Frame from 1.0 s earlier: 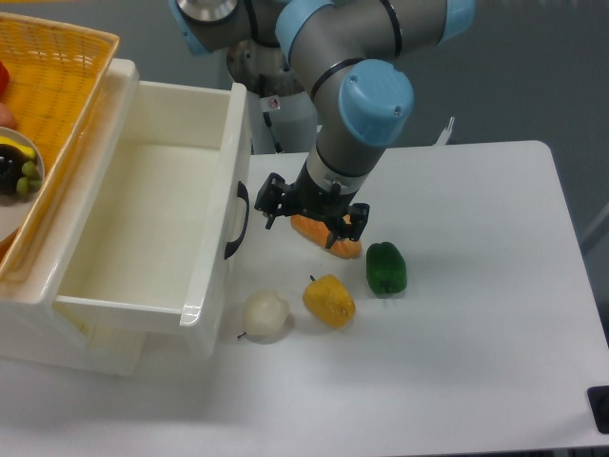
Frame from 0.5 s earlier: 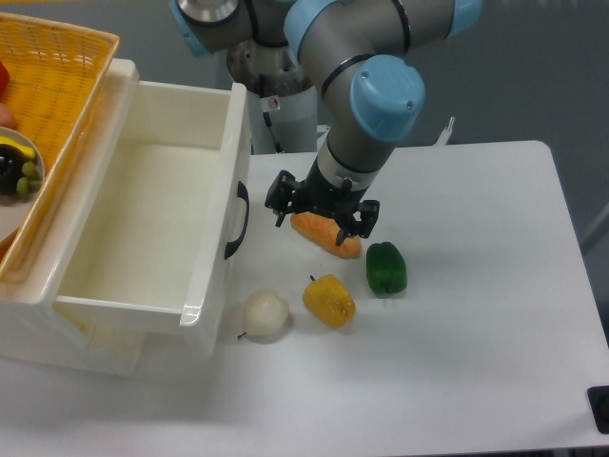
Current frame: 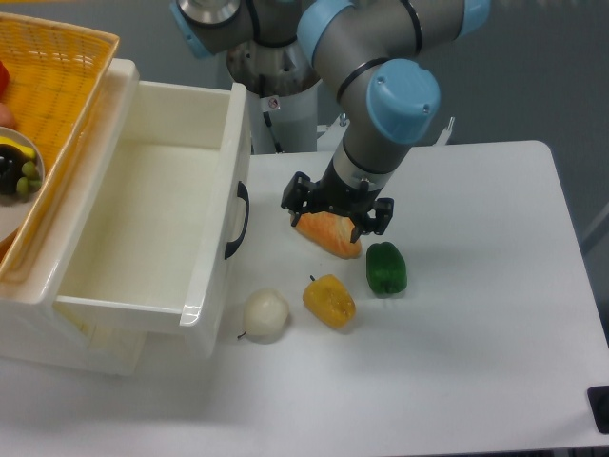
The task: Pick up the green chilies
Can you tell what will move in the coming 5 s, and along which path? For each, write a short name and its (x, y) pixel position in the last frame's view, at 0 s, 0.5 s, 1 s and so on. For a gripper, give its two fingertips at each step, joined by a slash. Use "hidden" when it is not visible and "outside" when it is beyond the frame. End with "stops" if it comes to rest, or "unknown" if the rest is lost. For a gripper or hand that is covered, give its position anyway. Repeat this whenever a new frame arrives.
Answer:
green bell pepper: (386, 268) (386, 268) (386, 268) (386, 268) (386, 268) (386, 268) (388, 268) (393, 269) (399, 271) (404, 264) (403, 254)
gripper: (347, 237)/(294, 222) (367, 240)/(314, 228) (383, 252)/(332, 243) (401, 254)/(352, 248) (410, 261)/(363, 257) (414, 268)/(368, 264) (413, 270)/(368, 266) (406, 272)/(376, 269) (409, 273)/(382, 271) (419, 269)/(390, 266) (407, 243)/(377, 235)

